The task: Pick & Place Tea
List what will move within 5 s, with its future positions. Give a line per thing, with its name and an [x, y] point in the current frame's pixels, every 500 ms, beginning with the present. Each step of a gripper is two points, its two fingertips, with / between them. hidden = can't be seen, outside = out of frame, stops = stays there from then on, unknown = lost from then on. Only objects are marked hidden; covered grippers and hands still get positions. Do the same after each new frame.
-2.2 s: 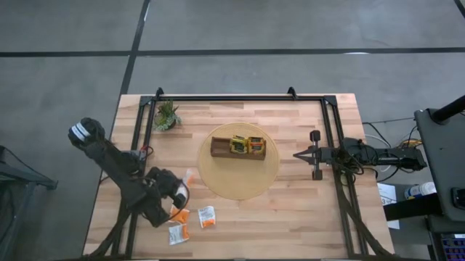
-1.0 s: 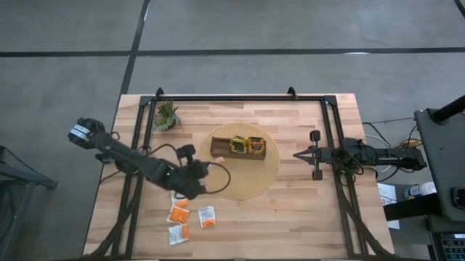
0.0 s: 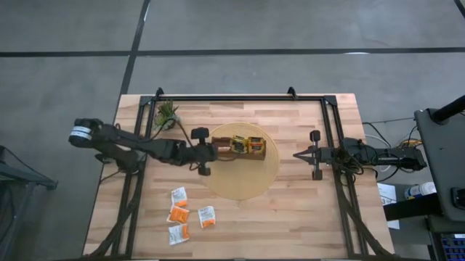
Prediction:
white and orange tea packet: [224, 148] [223, 144] [221, 140] stops
robot's left gripper: [217, 147]/[217, 147] [217, 139]/[217, 139] [214, 130]/[214, 130] [215, 133]/[215, 133] [216, 133]/[216, 135] [213, 126]/[215, 131] [218, 133]/[219, 138] [220, 131]/[221, 136] [220, 133]/[221, 134] stops

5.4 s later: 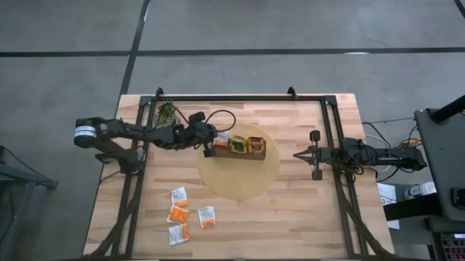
robot's left gripper: [217, 130]/[217, 130] [219, 131]/[219, 131] [218, 131]/[218, 131] [218, 129]/[219, 133] [212, 131]/[214, 137] [205, 150]/[206, 156] [203, 179]/[203, 185] [202, 201]/[202, 207] [204, 207]/[204, 212] stops

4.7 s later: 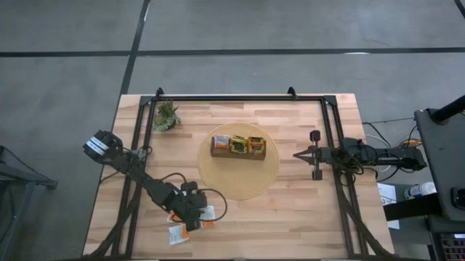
white and orange tea packet: [207, 217] [207, 217] [212, 210] [213, 201] [213, 194] [213, 176] [212, 151] [215, 142] [217, 141] stops
robot's left gripper: [205, 207]/[206, 213] [206, 210]/[206, 210] [210, 201]/[210, 201] [212, 197]/[212, 197] [210, 190]/[210, 190] [210, 174]/[210, 174] [208, 149]/[208, 149] [214, 142]/[214, 142] [215, 139]/[215, 139] stops

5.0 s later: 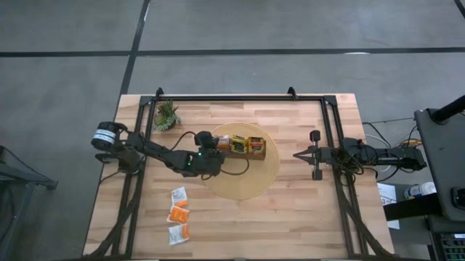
robot's left gripper: [218, 138]/[218, 138] [220, 141]/[220, 141] [215, 132]/[217, 137] [216, 134]/[217, 138] [215, 146]/[217, 151] [208, 164]/[211, 169] [200, 189]/[203, 196] [187, 212]/[189, 216] [176, 218]/[179, 222] [167, 213]/[170, 215] [170, 214]/[173, 217]

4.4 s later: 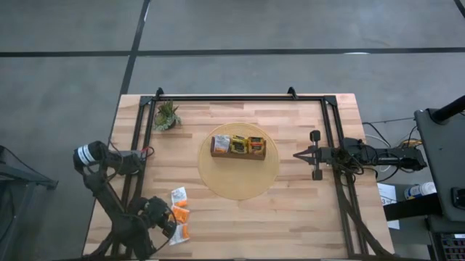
orange tea packet: [179, 215] [179, 215] [179, 215] [184, 212] [192, 207] [200, 199] [209, 181] [213, 165] [217, 151] [220, 147] [221, 146]
robot's left gripper: [168, 213]/[171, 215] [170, 213]/[173, 216] [172, 215]/[175, 218] [174, 215]/[174, 216] [181, 208]/[181, 208] [198, 197]/[198, 197] [208, 179]/[208, 179] [210, 159]/[210, 159] [211, 143]/[211, 143] [220, 143]/[220, 143] [222, 144]/[222, 144]

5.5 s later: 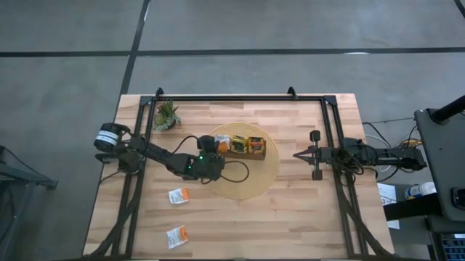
robot's left gripper: [219, 142]/[219, 142] [220, 144]/[220, 144] [221, 144]/[221, 145] [221, 142]/[222, 146] [216, 140]/[218, 147] [217, 148]/[218, 153] [219, 149]/[219, 149] [222, 147]/[222, 147] [220, 141]/[220, 141] [221, 152]/[221, 152] [219, 144]/[219, 144]

